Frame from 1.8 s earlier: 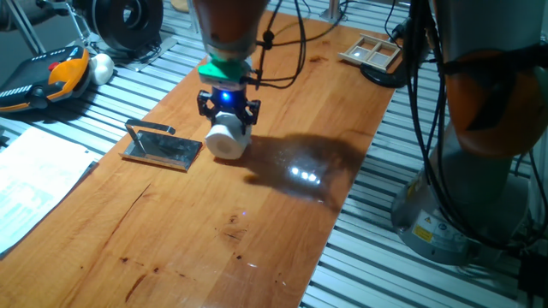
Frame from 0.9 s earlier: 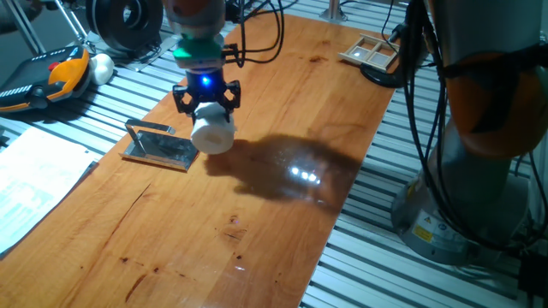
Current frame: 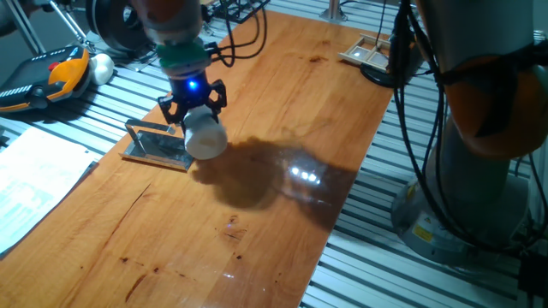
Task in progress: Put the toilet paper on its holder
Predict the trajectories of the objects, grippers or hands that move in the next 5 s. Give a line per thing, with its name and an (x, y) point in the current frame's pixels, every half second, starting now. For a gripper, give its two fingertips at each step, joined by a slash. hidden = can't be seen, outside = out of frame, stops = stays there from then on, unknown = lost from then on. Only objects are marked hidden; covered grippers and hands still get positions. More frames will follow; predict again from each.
white toilet paper roll: (204, 133) (202, 138) (197, 142) (192, 145) (189, 146) (188, 143) (187, 140) (189, 137) (186, 137) stops
gripper: (186, 132)/(213, 122) (184, 138)/(209, 125) (182, 143)/(204, 128) (181, 148)/(200, 131) (182, 149)/(197, 131) (183, 144)/(194, 126) (185, 143)/(195, 124) (186, 140)/(196, 121) (181, 140)/(192, 122) stops

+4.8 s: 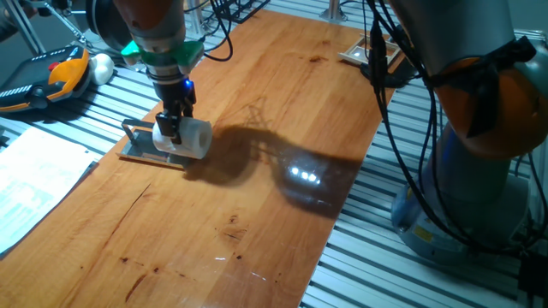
white toilet paper roll: (182, 137) (182, 136) (182, 135) (182, 134) (182, 134) (182, 134) (176, 134) (169, 133) (159, 133) (156, 132) (155, 132)
gripper: (178, 140)/(190, 122) (178, 139)/(190, 121) (178, 138)/(190, 120) (178, 138)/(190, 119) (179, 138)/(190, 119) (179, 138)/(190, 120) (173, 137)/(186, 118) (163, 137)/(176, 118) (153, 136)/(166, 118) (149, 135)/(162, 118) (145, 135)/(159, 118)

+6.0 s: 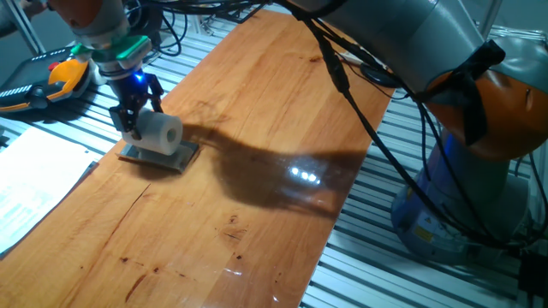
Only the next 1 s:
gripper: (138, 136)/(159, 113) (138, 126)/(159, 103) (147, 119)/(166, 96)

